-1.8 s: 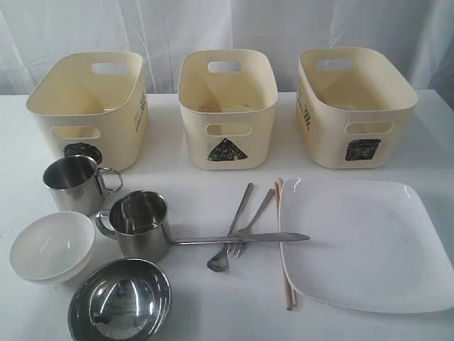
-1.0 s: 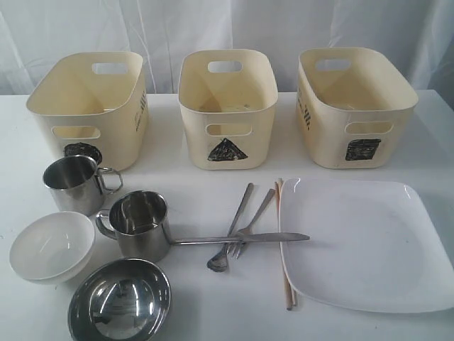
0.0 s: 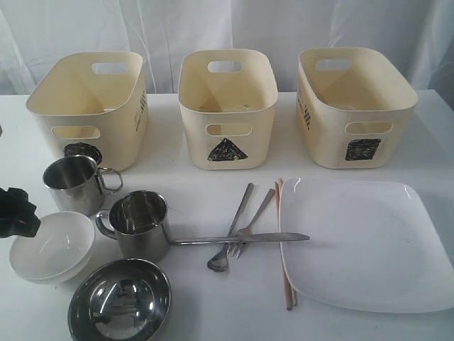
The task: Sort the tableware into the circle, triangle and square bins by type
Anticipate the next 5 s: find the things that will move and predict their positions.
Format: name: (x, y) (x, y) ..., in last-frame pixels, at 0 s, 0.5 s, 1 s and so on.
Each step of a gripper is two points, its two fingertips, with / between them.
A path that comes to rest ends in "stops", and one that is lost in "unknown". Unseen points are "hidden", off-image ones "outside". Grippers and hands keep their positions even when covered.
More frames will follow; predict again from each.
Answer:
white bowl: (52, 247) (52, 247) (52, 247) (57, 247) (51, 235) (55, 193) (72, 135) (87, 93) (88, 111) stops
robot's left gripper: outside/(36, 229) outside/(43, 238) (4, 249)/(52, 250) (14, 261)/(52, 261) (22, 240)/(30, 240) outside/(7, 143) (42, 56)/(49, 57) (69, 87)/(74, 88) (62, 81)/(89, 86) (26, 82)/(61, 84) (10, 166)/(47, 168)

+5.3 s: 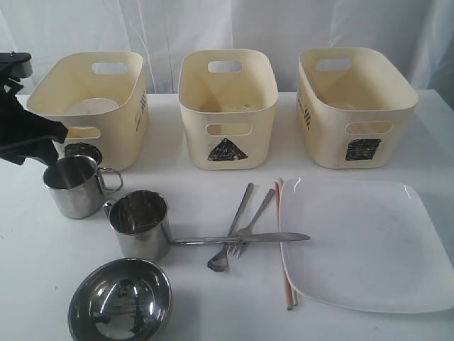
steel mug: (77, 186) (77, 186) (75, 187) (68, 194) (55, 180) (31, 72) (55, 79) (79, 85) (85, 93) (86, 101) (86, 100)
robot's left gripper: (22, 162)/(58, 163) (36, 177)/(71, 177) (32, 181)/(67, 183) (42, 198)/(66, 200) (34, 191)/(43, 191) (7, 58)/(17, 60) (49, 40)/(56, 43) (70, 76)/(77, 79) (65, 64)/(92, 74) (65, 50)/(88, 56) (79, 112)/(102, 117)

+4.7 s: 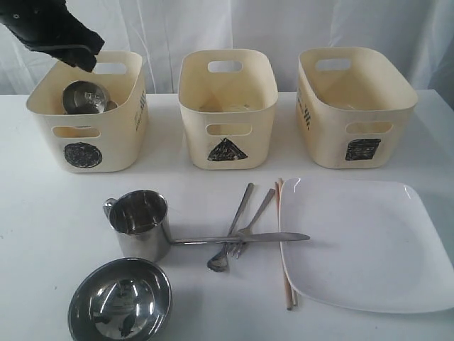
steel mug: (140, 226) (140, 226) (140, 226) (140, 226) (140, 226) (140, 226) (142, 230) (145, 238) stops
robot's left gripper: (77, 66)/(97, 71) (75, 154)/(98, 158) (88, 182)/(112, 185) (117, 188)/(142, 197) (130, 185)/(150, 202) (131, 184)/(149, 202) (130, 192)/(144, 213) (129, 181)/(144, 201) (123, 180)/(139, 200) (135, 198)/(154, 217) (125, 197)/(144, 218)

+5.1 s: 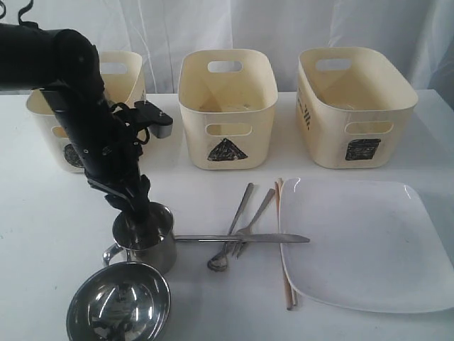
steel mug: hidden hidden hidden hidden (86, 100) (86, 100) (86, 104) (88, 112) hidden (88, 114) (88, 114)
steel mug: (144, 239) (143, 225) (143, 212) (112, 146) (70, 61) (78, 50) (93, 83) (97, 97) stops
robot's left gripper: (125, 202)/(145, 223) (129, 215)/(149, 235) (133, 215)/(135, 218) (98, 120)/(102, 124) (54, 1)/(59, 5) (68, 36)/(72, 38) (75, 69)/(94, 79) (51, 50)/(81, 60) (82, 137)/(108, 142) (71, 220)/(98, 227) (68, 237)/(99, 238)

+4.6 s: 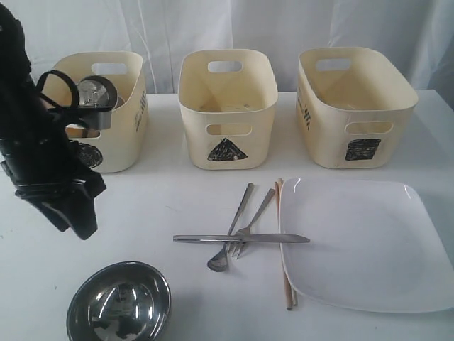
robot's left gripper: (63, 228)/(90, 236) (64, 246)/(95, 248) (58, 273)/(91, 274) (54, 268)/(100, 272) (48, 291)/(95, 295) (58, 287)/(104, 289) (56, 296)/(102, 300) (62, 304)/(106, 307) (65, 299)/(109, 302) (64, 303)/(106, 307) (74, 308)/(115, 311)

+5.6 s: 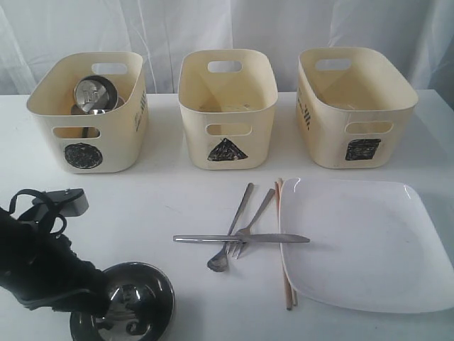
steel bowl: (122, 306) (102, 214) (83, 122) (77, 69) (93, 75) (79, 81) (97, 84) (104, 86) stops
robot's left gripper: (84, 312)/(108, 313) (95, 298)/(102, 299) (56, 153)/(64, 155) (44, 45)/(52, 46) (70, 67)/(77, 68) (56, 77)/(63, 78) (71, 77)/(95, 78) (71, 38)/(92, 36) (137, 122)/(156, 124) (124, 155)/(146, 161) (146, 184)/(169, 195)

